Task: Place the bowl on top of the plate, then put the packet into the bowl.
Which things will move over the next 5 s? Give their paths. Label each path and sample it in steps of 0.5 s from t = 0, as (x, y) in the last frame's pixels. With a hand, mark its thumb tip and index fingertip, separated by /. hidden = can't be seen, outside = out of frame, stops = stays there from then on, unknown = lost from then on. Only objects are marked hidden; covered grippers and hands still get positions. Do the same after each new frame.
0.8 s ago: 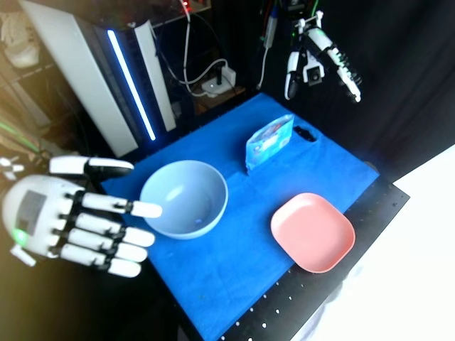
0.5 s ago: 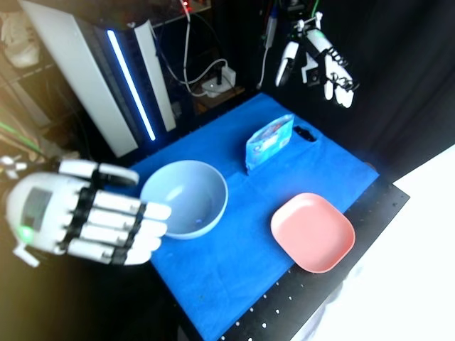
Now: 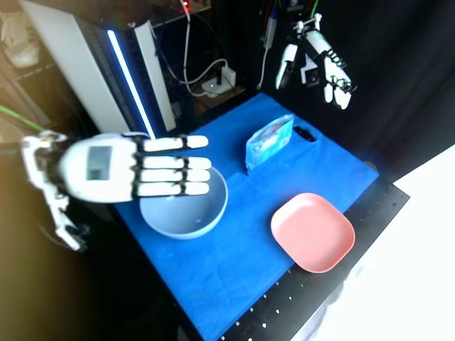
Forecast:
light blue bowl: (184, 199) (184, 199) (188, 202) (193, 205) (214, 208) (268, 208) (306, 208) (322, 214) (328, 220) (323, 217) (321, 217)
left robot hand: (150, 139)/(208, 141) (159, 179)/(199, 188) (168, 180)/(203, 184) (176, 182)/(206, 180) (203, 178)/(230, 174) (254, 177)/(275, 174) (286, 183)/(305, 180) (299, 188)/(322, 187) (299, 184)/(336, 189) (283, 166)/(338, 176) (242, 140)/(305, 148)
right robot hand: (278, 87)/(344, 108) (279, 90)/(342, 109) (279, 89)/(341, 110) (279, 88)/(339, 111) (277, 89)/(337, 112) (278, 91)/(337, 113) (279, 94)/(338, 116) (278, 95)/(338, 118) (278, 94)/(337, 119) (277, 95)/(336, 119) (271, 99)/(333, 125)

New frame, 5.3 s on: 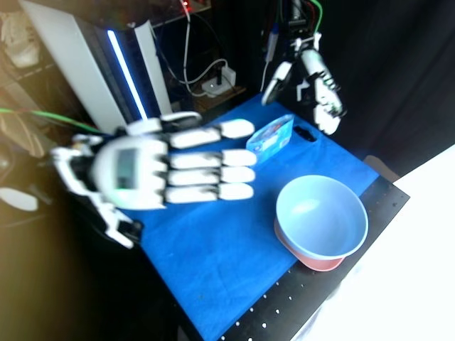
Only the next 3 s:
blue packet: (269, 143) (273, 141) (284, 150) (307, 172) (321, 195) (319, 208) (315, 207)
left robot hand: (200, 118)/(253, 128) (185, 127)/(225, 140) (176, 135)/(208, 150) (176, 142)/(206, 158) (176, 147)/(206, 163) (177, 149)/(208, 165) (175, 150)/(206, 168)
right robot hand: (264, 104)/(328, 133) (271, 117)/(300, 133) (283, 132)/(296, 142) (304, 151)/(327, 163) (316, 169)/(354, 193) (312, 167)/(378, 202) (309, 149)/(395, 178)

